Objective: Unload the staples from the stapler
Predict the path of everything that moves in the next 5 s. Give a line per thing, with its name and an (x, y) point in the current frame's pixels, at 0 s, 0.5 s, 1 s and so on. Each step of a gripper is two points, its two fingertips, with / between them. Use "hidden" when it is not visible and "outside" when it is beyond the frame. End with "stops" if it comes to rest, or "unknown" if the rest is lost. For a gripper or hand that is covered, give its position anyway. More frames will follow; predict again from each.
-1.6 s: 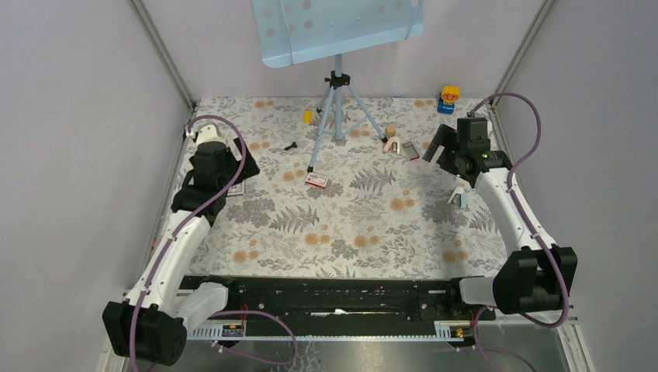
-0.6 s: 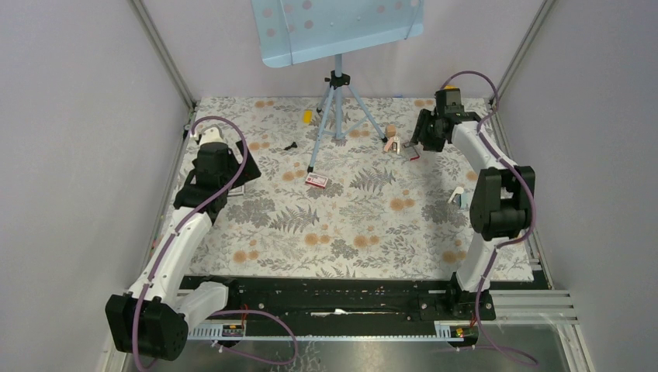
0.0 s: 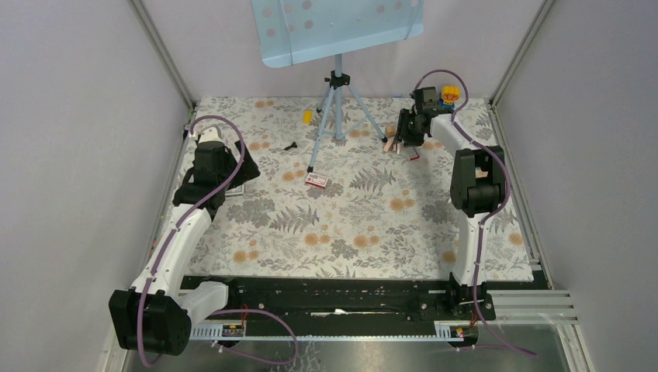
small pink stapler: (393, 145) (393, 145) (393, 145) (386, 158) (377, 177) (368, 191) (357, 193) (354, 191) (352, 194) stops
robot's left gripper: (228, 177)/(255, 165) (228, 176)/(255, 164) (228, 176)/(255, 164) (228, 176)/(255, 164) (251, 176)/(277, 168) (311, 190)/(334, 187) (334, 198)/(353, 196) (340, 202)/(355, 200) (343, 199)/(354, 197) (346, 197)/(351, 197) (343, 201)/(347, 201)
robot's right gripper: (394, 142)/(403, 144) (396, 146)/(402, 147) (398, 146)/(399, 147) (397, 150)/(399, 150) (394, 176)/(396, 176) (377, 194)/(378, 195) (363, 197)/(364, 198) (358, 196)/(359, 196) (355, 199)/(356, 200) (355, 200)/(356, 201) (355, 203)/(360, 203)

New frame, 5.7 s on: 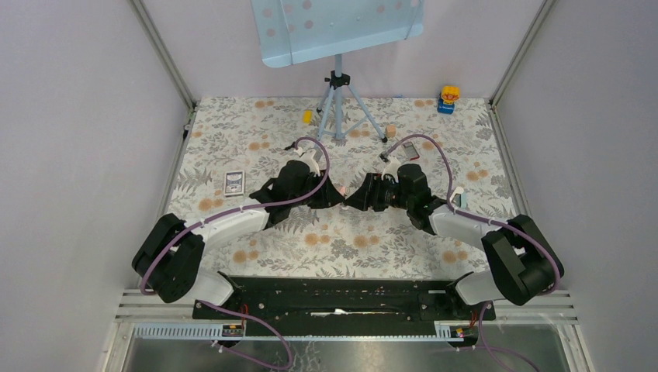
small pink stapler: (342, 195) (342, 192) (339, 188) (340, 188) (339, 187) (333, 182) (327, 175) (322, 171) (323, 177) (322, 177) (320, 167)
robot's left gripper: (338, 198)/(343, 198) (338, 197)/(343, 197) (334, 193)/(339, 193) (336, 199)/(341, 199) (332, 196)/(337, 196) (332, 188)/(337, 188) (328, 180)/(334, 178) (321, 173)/(324, 167) (323, 179)/(326, 172) stops
robot's right gripper: (345, 201)/(356, 201) (346, 203)/(356, 203) (346, 194)/(357, 195) (350, 182)/(363, 184) (354, 186)/(367, 187) (359, 188)/(373, 186) (347, 192)/(366, 173) (334, 187)/(347, 162) (322, 179)/(330, 155) (321, 178)/(325, 164) (321, 173)/(324, 164)

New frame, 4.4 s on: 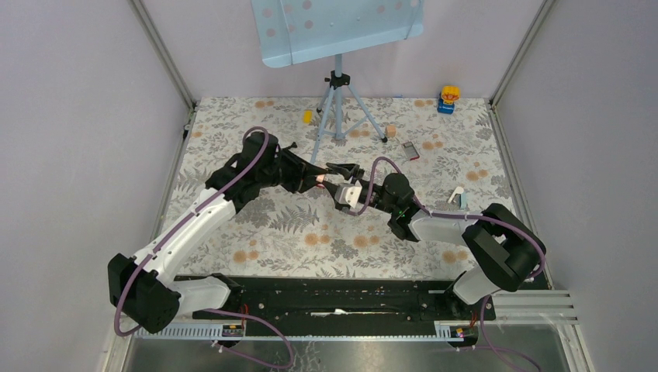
small pink stapler: (323, 179) (321, 169) (318, 159) (310, 156) (299, 164) hidden hidden hidden (293, 171) stops
robot's left gripper: (323, 178)/(326, 171) (324, 178)/(326, 171) (312, 178)/(322, 149) (228, 162)/(250, 138) (197, 184)/(223, 161) (203, 190)/(230, 169) (205, 190)/(232, 171) (204, 190)/(230, 170) (208, 190)/(235, 170) (220, 191)/(247, 174) (226, 191)/(252, 175)
robot's right gripper: (321, 180)/(326, 164) (321, 173)/(324, 164) (321, 175)/(324, 166) (305, 144)/(312, 139) (288, 169)/(296, 167) (289, 171)/(296, 169) (288, 174)/(301, 172) (288, 177)/(308, 172) (366, 146)/(388, 146) (428, 150)/(448, 162) (452, 177)/(465, 187)

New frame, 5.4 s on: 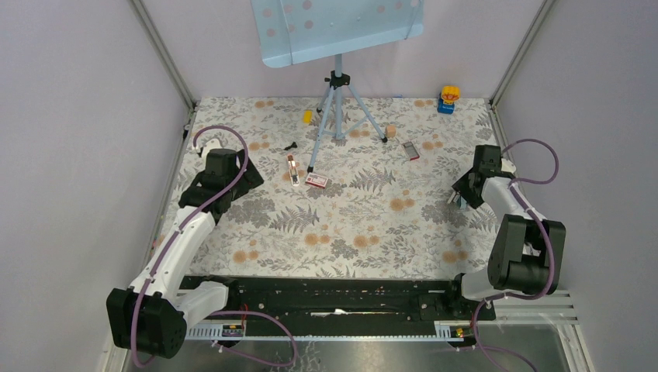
light blue and white stapler: (459, 197) (459, 197) (459, 197) (459, 197) (455, 196) (445, 193) (416, 200) (408, 206) (407, 211) stops
robot's left gripper: (230, 191)/(257, 176) (233, 192)/(259, 177) (234, 192)/(261, 177) (238, 190)/(264, 176) (241, 188)/(267, 175) (268, 187)/(295, 182) (302, 187)/(328, 186) (335, 194)/(360, 193) (345, 198)/(369, 198) (361, 202)/(384, 205) (381, 208)/(399, 215)
robot's right gripper: (458, 192)/(468, 201) (459, 198)/(467, 206) (462, 195)/(471, 203) (470, 193)/(477, 200) (468, 198)/(473, 203) (455, 191)/(460, 195) (404, 188)/(410, 191) (401, 195)/(412, 201) (415, 205)/(420, 208) (413, 220)/(417, 223) (433, 204)/(437, 207)

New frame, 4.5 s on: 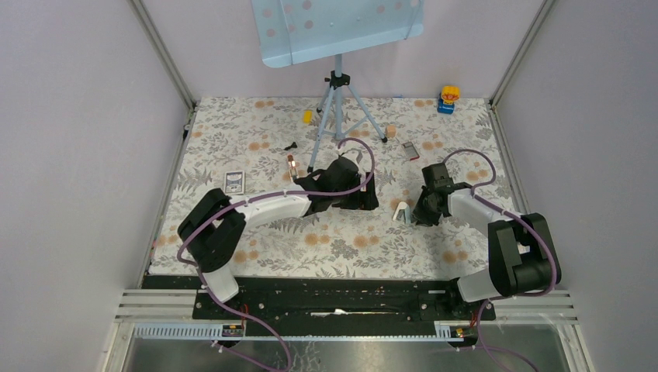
light blue and white stapler: (403, 213) (403, 213) (403, 213) (400, 212) (393, 210) (386, 209) (368, 196) (358, 191) stops
robot's left gripper: (354, 202)/(378, 203) (377, 205)/(396, 211) (384, 212)/(397, 217) (389, 210)/(400, 213) (396, 212)/(398, 213) (391, 212)/(392, 212) (363, 196)/(363, 196) (352, 191)/(352, 191) stops
robot's right gripper: (412, 220)/(417, 222) (428, 205)/(433, 208) (434, 206)/(438, 209) (434, 206)/(438, 209) (435, 206)/(438, 209) (420, 198)/(432, 206) (384, 190)/(395, 199) (359, 188)/(368, 194) (353, 188)/(359, 191) stops

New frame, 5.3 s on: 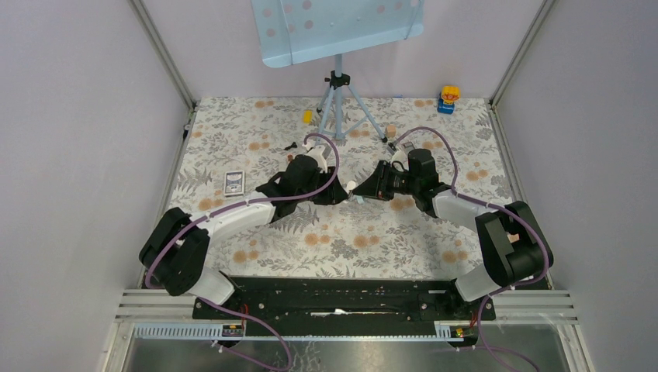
light blue and white stapler: (353, 191) (352, 190) (352, 196) (352, 191) (355, 176) (348, 180) (354, 180) (357, 178) (353, 178) (348, 177) (350, 189)
robot's left gripper: (338, 194)/(347, 195) (332, 187)/(340, 187) (332, 185)/(339, 186) (329, 188)/(337, 189) (319, 182)/(327, 182) (315, 179)/(324, 179) (313, 183)/(321, 183) (312, 184)/(320, 184) (310, 183)/(318, 183) (296, 179)/(316, 179) (279, 174)/(309, 173)
robot's right gripper: (353, 192)/(356, 193) (353, 193)/(356, 195) (354, 203)/(356, 205) (353, 198)/(356, 199) (356, 179)/(360, 180) (350, 182)/(354, 181) (356, 184)/(360, 183) (357, 186)/(362, 186) (354, 175)/(359, 175) (346, 180)/(351, 180) (352, 195)/(357, 195)

